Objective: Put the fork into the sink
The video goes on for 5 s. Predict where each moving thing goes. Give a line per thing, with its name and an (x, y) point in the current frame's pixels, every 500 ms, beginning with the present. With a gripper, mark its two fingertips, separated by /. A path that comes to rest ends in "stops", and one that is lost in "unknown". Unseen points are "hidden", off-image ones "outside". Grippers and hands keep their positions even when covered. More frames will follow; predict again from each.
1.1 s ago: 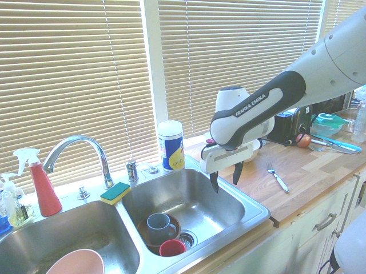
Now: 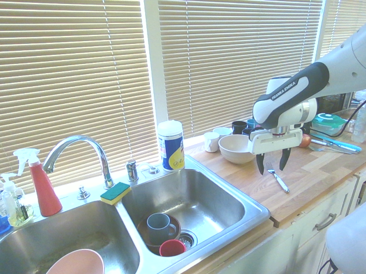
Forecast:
silver fork: (278, 178) (278, 178) (278, 178) (278, 178) (278, 179) (278, 180) (273, 159) (237, 150) (199, 168) (193, 192) (192, 213)
robot gripper: (262, 175)/(281, 170) (272, 182)/(290, 178) (274, 187)/(292, 183) (275, 188)/(292, 185) (278, 187)/(287, 186) (281, 187)/(286, 186) (277, 167)/(281, 166) (242, 158)/(246, 157) (203, 175)/(207, 174) (196, 199)/(200, 197) (194, 219)/(197, 217)

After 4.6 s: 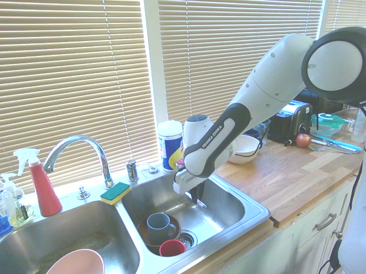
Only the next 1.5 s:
silver fork: (193, 197) (192, 217) (194, 227) (196, 229)
robot gripper: (196, 203)/(200, 201) (193, 224)/(197, 221) (196, 233)/(200, 231) (199, 235)/(202, 233)

